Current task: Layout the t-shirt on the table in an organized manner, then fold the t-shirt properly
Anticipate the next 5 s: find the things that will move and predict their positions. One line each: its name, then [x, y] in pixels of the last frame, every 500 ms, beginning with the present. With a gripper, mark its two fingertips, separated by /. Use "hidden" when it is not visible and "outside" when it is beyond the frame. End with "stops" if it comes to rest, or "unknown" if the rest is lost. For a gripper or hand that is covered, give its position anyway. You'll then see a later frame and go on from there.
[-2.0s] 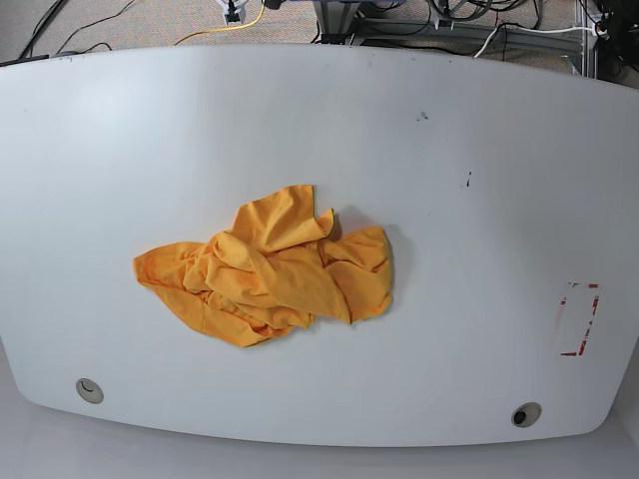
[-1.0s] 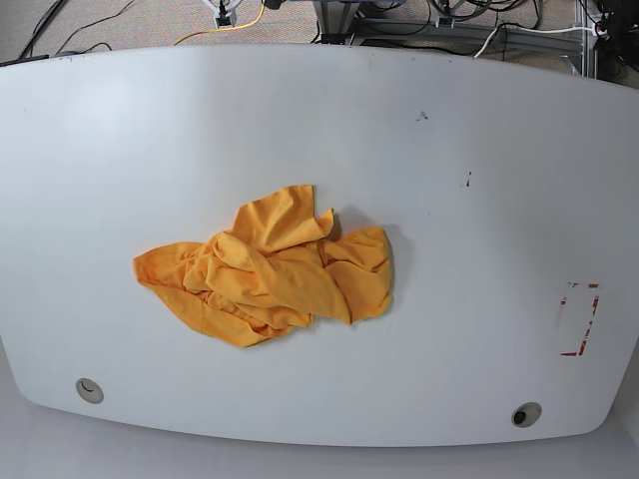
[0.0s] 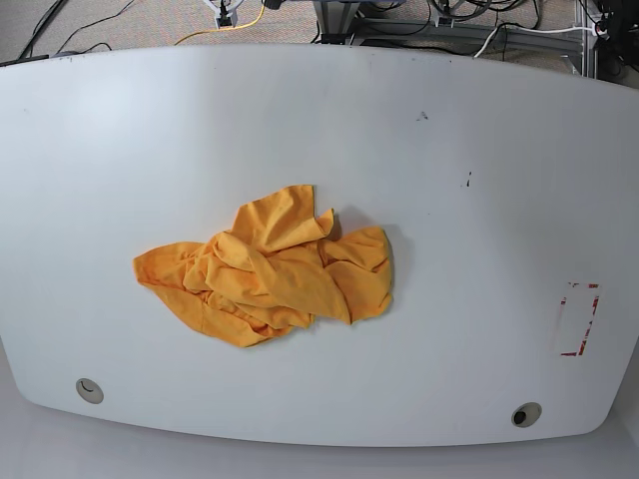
robot's left gripper: outside outside outside outside outside outside [446, 5]/[438, 4] [444, 3]/[435, 2] stops

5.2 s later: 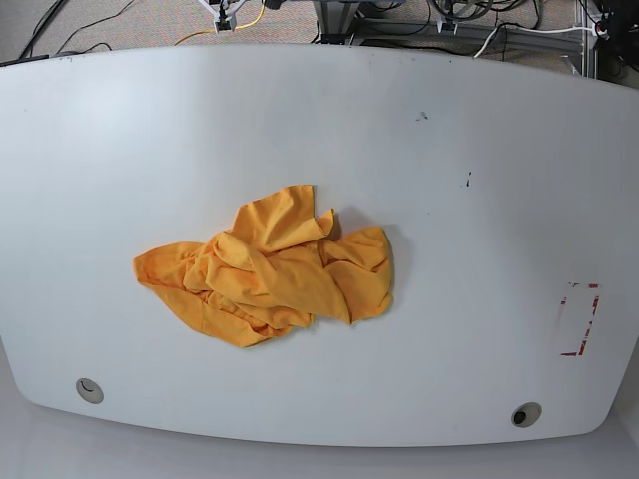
robot's left gripper: outside outside outside [476, 6]/[467, 4] outside outside outside outside [495, 9]/[486, 6] [474, 5]/[465, 1] [475, 11]/[466, 7]

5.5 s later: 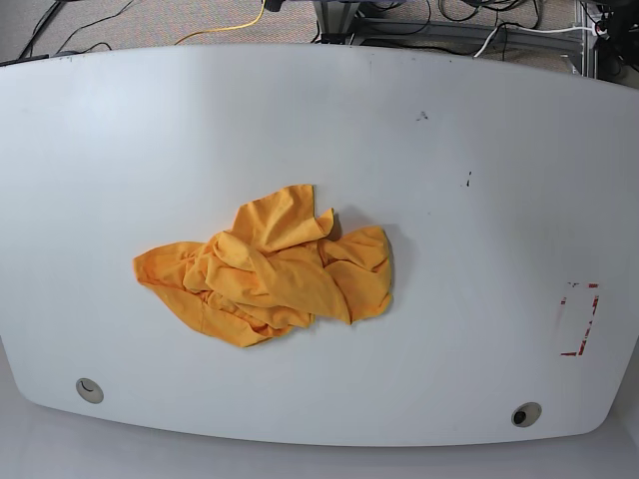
robot's left gripper: [477, 8]/[468, 4] [476, 21]/[467, 16] [473, 25]/[463, 21] [475, 42]/[465, 37] [474, 57]/[463, 52] [475, 73]/[464, 68] [494, 72]/[480, 66] [493, 71]/[479, 65] [493, 66]/[479, 60] [491, 52]/[476, 46] [490, 30]/[475, 24]
robot's right gripper: outside [201, 1]/[195, 1] [172, 23]/[166, 23] [147, 39]/[141, 39] [153, 48]/[147, 48] [155, 51]/[149, 51] [171, 48]/[165, 48] [170, 48]/[164, 48] [170, 45]/[164, 45] [180, 26]/[174, 26] outside

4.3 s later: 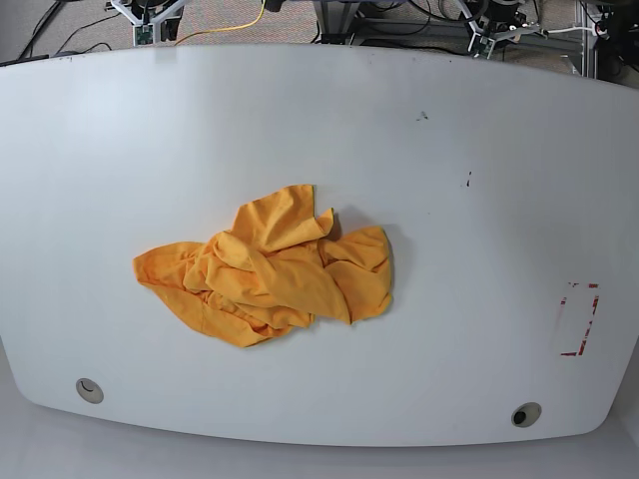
robot's left gripper: [491, 55]/[477, 49] [491, 41]/[477, 35] [487, 17]/[472, 10] outside [499, 5]/outside [516, 23]/[500, 18] [531, 72]/[514, 68] [529, 136]/[511, 133] [514, 181]/[495, 178] [517, 210]/[498, 207] [499, 216]/[480, 212]
robot's right gripper: [170, 38]/[164, 38] [192, 5]/[186, 5] outside outside outside outside [162, 36]/[161, 36] [161, 105]/[159, 105] [186, 162]/[185, 162] [229, 199]/[206, 204] [208, 235]/[184, 236]

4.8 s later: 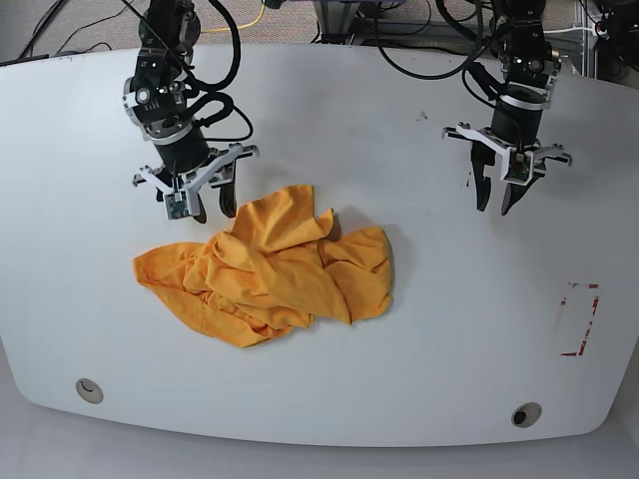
orange t-shirt: [272, 271] [272, 271] [272, 271] [272, 271] [272, 271] [271, 271] [271, 271] [271, 271] [266, 255] [264, 247] [263, 242]
robot's left gripper: [503, 216]/[484, 212] [485, 212]/[466, 208] [478, 206]/[459, 202] [478, 203]/[459, 198] [479, 205]/[461, 200] [479, 204]/[461, 199] [479, 204]/[461, 199] [480, 205]/[461, 200] [479, 244]/[462, 241] [469, 291]/[435, 287] [438, 301]/[408, 301]
robot's right gripper: [226, 219]/[202, 222] [189, 247]/[166, 246] [159, 263]/[139, 259] [214, 238]/[192, 239] [244, 209]/[223, 211] [256, 213]/[235, 214] [263, 224]/[244, 223] [253, 220]/[252, 220] [237, 192]/[236, 192] [235, 183]/[234, 183] [238, 171]/[237, 171]

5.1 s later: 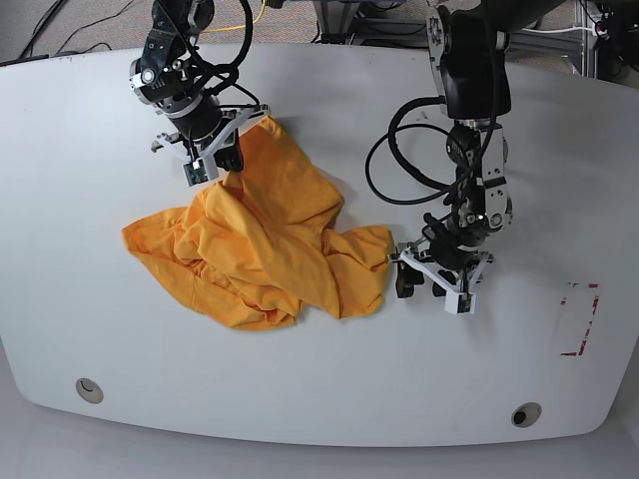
orange t-shirt: [263, 241] [261, 238] [260, 237] [262, 235] [291, 244] [308, 269] [323, 343] [338, 394] [363, 432] [364, 439] [367, 435]
robot's left gripper: [431, 303]/[401, 304] [379, 297]/[350, 294] [366, 294]/[360, 294] [376, 289]/[374, 289] [450, 292]/[449, 292] [457, 336]/[455, 335] [484, 434]/[481, 434] outside outside outside outside
robot's right gripper: [239, 168]/[238, 168] [240, 164]/[239, 165] [240, 164]/[239, 165] [239, 165]/[238, 165] [178, 195]/[177, 195] [136, 271]/[135, 271] [81, 387]/[80, 387] [50, 476]/[49, 476] outside outside outside

